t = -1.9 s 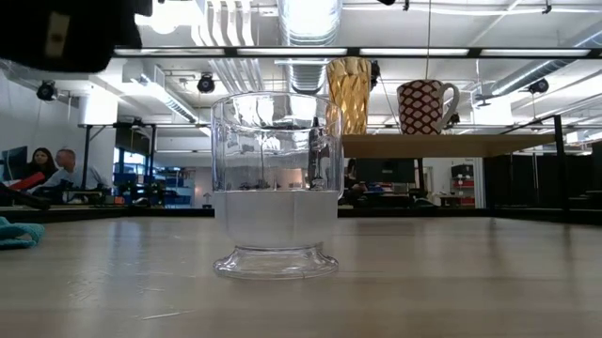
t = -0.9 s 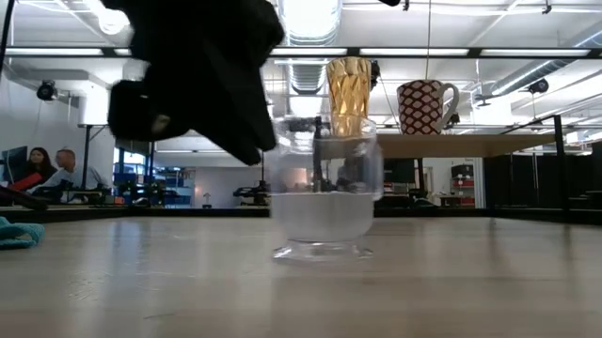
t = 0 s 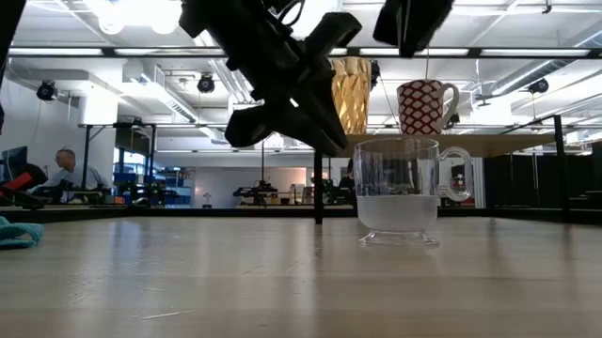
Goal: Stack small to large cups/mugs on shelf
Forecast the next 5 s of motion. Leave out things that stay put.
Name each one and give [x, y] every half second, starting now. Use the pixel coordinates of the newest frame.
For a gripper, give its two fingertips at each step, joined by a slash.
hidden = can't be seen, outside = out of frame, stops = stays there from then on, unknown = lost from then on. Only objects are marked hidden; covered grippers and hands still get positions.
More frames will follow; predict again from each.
clear plastic footed mug: [406, 190] [406, 190] [406, 190] [406, 190] [406, 190] [409, 190] [441, 158] [479, 118] [495, 70] [498, 67] [501, 76]
robot's left gripper: [333, 149]/[339, 143] [321, 65]/[326, 56] outside outside outside outside outside outside outside outside outside
robot's right gripper: [412, 47]/[408, 54] [396, 62]/[393, 70] [374, 48]/[374, 71] [386, 90]/[394, 105] [405, 110]/[408, 124] [429, 139]/[426, 148] [429, 150]/[426, 152] [463, 98]/[463, 98] [483, 37]/[483, 37] [497, 26]/[497, 26] [495, 48]/[495, 48]

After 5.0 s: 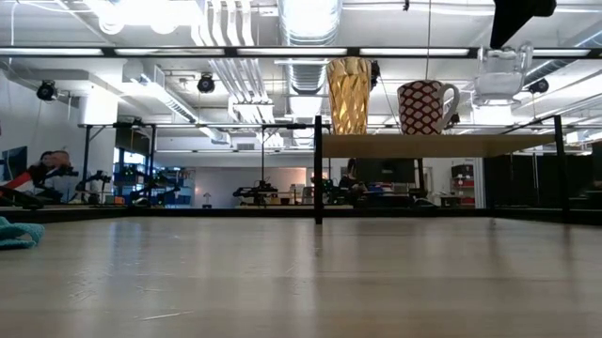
clear plastic footed mug: [501, 76] [502, 87] [503, 102] [496, 109] [491, 113] [492, 113] stops
robot's right gripper: [495, 48]/[495, 48] [496, 66]/[496, 66] [498, 81]/[498, 81] [484, 91]/[484, 91] [483, 98]/[483, 98] [484, 96]/[484, 96] [489, 95]/[489, 96] [499, 95]/[499, 96] stops

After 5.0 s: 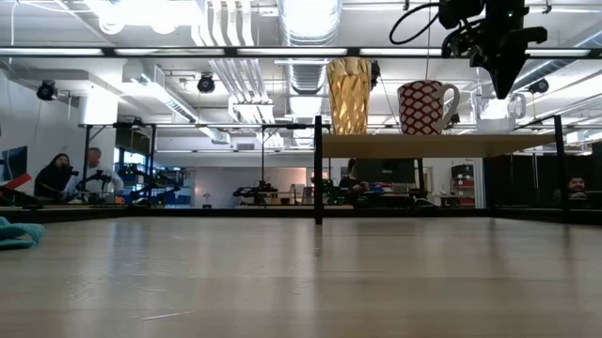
robot's right gripper: [501, 99]/[501, 99] [499, 98]/[499, 98] [503, 98]/[499, 99] [501, 96]/[498, 97] [514, 75]/[513, 76] [515, 25]/[515, 28] outside outside outside outside outside

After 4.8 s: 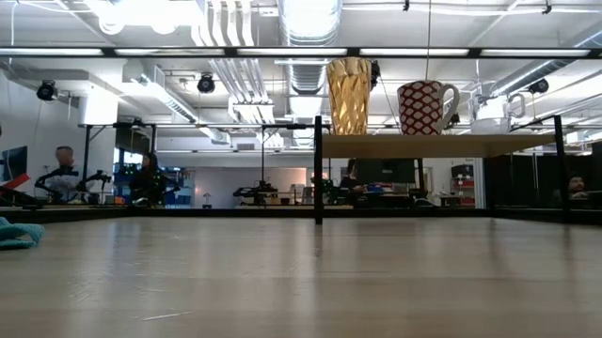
robot's left gripper: outside outside outside outside [194, 3]/outside [167, 13]/[168, 9] [159, 64]/[159, 60] [151, 76]/[150, 71] [151, 92]/[149, 87] stops
robot's right gripper: outside outside outside outside outside outside outside outside outside [530, 2]/[525, 6] [510, 35]/[507, 38]

